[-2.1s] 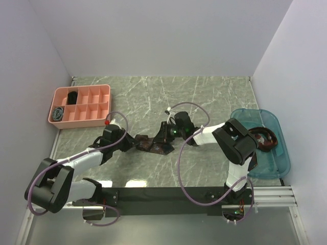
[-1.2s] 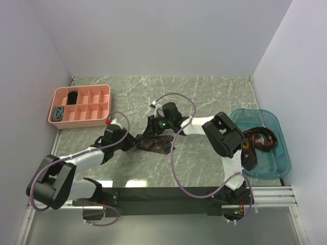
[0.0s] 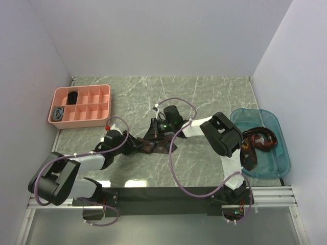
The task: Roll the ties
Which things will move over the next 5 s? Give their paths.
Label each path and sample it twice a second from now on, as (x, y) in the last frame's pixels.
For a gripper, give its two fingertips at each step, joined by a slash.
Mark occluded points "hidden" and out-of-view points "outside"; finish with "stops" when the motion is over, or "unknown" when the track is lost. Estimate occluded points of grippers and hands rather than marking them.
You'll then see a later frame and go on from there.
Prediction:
robot's right gripper: (144, 139)/(144, 139) (144, 140)/(144, 140) (149, 133)/(152, 133) (160, 133)/(164, 132) (168, 132)/(175, 130) (169, 134)/(174, 134) (170, 135)/(177, 135) (174, 136)/(174, 136) (175, 134)/(175, 134) (178, 145)/(178, 145) (175, 139)/(175, 139)

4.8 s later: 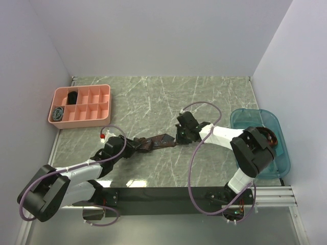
dark brown patterned tie: (153, 143) (150, 143) (150, 143) (149, 143) (146, 144) (144, 144) (143, 143) (141, 143) stops
robot's left gripper: (138, 146)/(140, 143) (136, 146)/(138, 143) (135, 146)/(138, 143) (135, 146)/(137, 143) (131, 148)/(132, 144) (129, 149)/(130, 145) (128, 148)/(129, 145) (128, 148)/(129, 145) (124, 152)/(130, 141) (126, 146)/(133, 139) (130, 146)/(132, 143)
robot's right gripper: (176, 143)/(176, 143) (164, 133)/(167, 133) (148, 138)/(152, 137) (150, 137)/(152, 137) (151, 140)/(152, 140) (150, 140)/(153, 140) (136, 140)/(141, 140) (137, 145)/(138, 145) (137, 143)/(138, 143) (137, 143)/(138, 143) (139, 141)/(140, 141)

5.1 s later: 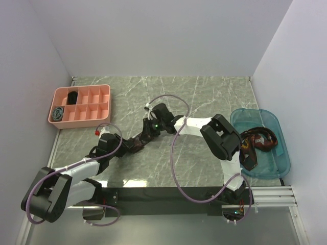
dark brown patterned tie: (142, 140) (143, 143) (144, 145) (145, 147) (146, 146) (147, 146) (147, 146) (147, 145) (148, 145) (152, 144) (158, 143)
robot's left gripper: (131, 147)/(133, 144) (134, 148)/(136, 145) (131, 149)/(134, 147) (131, 150)/(134, 147) (132, 148)/(135, 146) (131, 148)/(136, 146) (133, 147)/(138, 145) (135, 147)/(142, 143) (138, 146)/(144, 142) (142, 144)/(148, 140) (148, 142)/(153, 140)
robot's right gripper: (141, 139)/(142, 138) (149, 135)/(151, 135) (153, 139)/(154, 140) (156, 141)/(157, 141) (144, 142)/(145, 142) (142, 146)/(143, 146) (143, 146)/(143, 146) (142, 146)/(142, 146) (142, 147)/(142, 147) (146, 144)/(148, 144) (156, 140)/(158, 140)

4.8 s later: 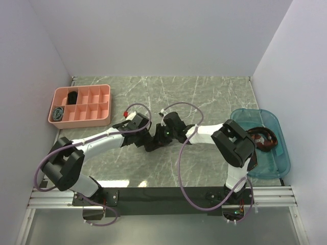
dark brown patterned tie: (156, 143) (162, 142) (166, 141) (167, 141) (169, 140) stops
robot's left gripper: (146, 143)/(151, 140) (152, 141)/(157, 139) (156, 141)/(162, 139) (159, 140)/(166, 138) (161, 140)/(170, 138) (162, 140)/(171, 137) (164, 140)/(173, 137) (164, 140)/(173, 137) (164, 140)/(173, 137) (163, 140)/(175, 135) (152, 148)/(164, 141)
robot's right gripper: (152, 143)/(154, 143) (161, 136)/(163, 136) (170, 138)/(171, 138) (169, 139)/(170, 139) (173, 140)/(174, 140) (174, 139)/(179, 140) (166, 141)/(174, 140) (165, 140)/(174, 140) (168, 141)/(171, 142) (172, 143)/(173, 143) (172, 143)/(172, 143)

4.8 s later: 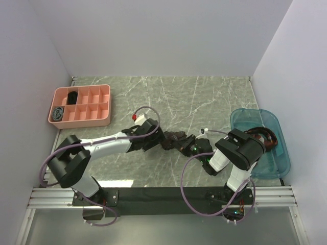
dark brown patterned tie: (172, 140) (169, 139) (168, 138) (166, 139) (165, 141) (164, 142) (164, 143) (165, 142) (163, 143) (160, 144) (157, 145)
robot's left gripper: (153, 145)/(166, 138) (159, 146)/(168, 139) (161, 144)/(169, 138) (160, 145)/(168, 139) (152, 148)/(160, 138) (155, 146)/(161, 138) (156, 144)/(159, 141) (157, 141)/(159, 140) (154, 142)/(157, 141) (148, 144)/(154, 143) (148, 145)/(154, 144)
robot's right gripper: (173, 143)/(173, 143) (170, 143)/(170, 144) (167, 141)/(167, 142) (165, 143)/(166, 143) (164, 145)/(164, 146) (163, 146)/(163, 147) (163, 146)/(163, 147) (165, 146)/(168, 148) (163, 138)/(164, 139) (159, 145)/(159, 145) (156, 146)/(156, 146)

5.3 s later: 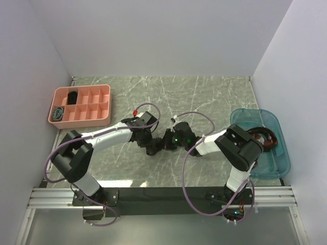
dark brown patterned tie: (155, 146) (152, 149) (149, 151) (147, 152) (148, 152) (148, 152) (149, 150) (150, 149) (148, 147) (147, 144) (149, 142)
robot's left gripper: (149, 146)/(151, 145) (145, 152)/(148, 150) (142, 155)/(145, 152) (142, 156)/(147, 150) (142, 156)/(145, 153) (142, 153)/(145, 150) (143, 153)/(147, 150) (144, 154)/(147, 151) (136, 155)/(145, 149) (124, 135)/(136, 124) (126, 147)/(136, 137)
robot's right gripper: (157, 146)/(157, 146) (154, 146)/(157, 147) (151, 148)/(151, 148) (148, 150)/(148, 150) (147, 151)/(148, 151) (149, 153)/(156, 147) (144, 164)/(151, 154) (143, 157)/(149, 150) (143, 153)/(146, 150) (143, 151)/(146, 148) (151, 144)/(153, 144)

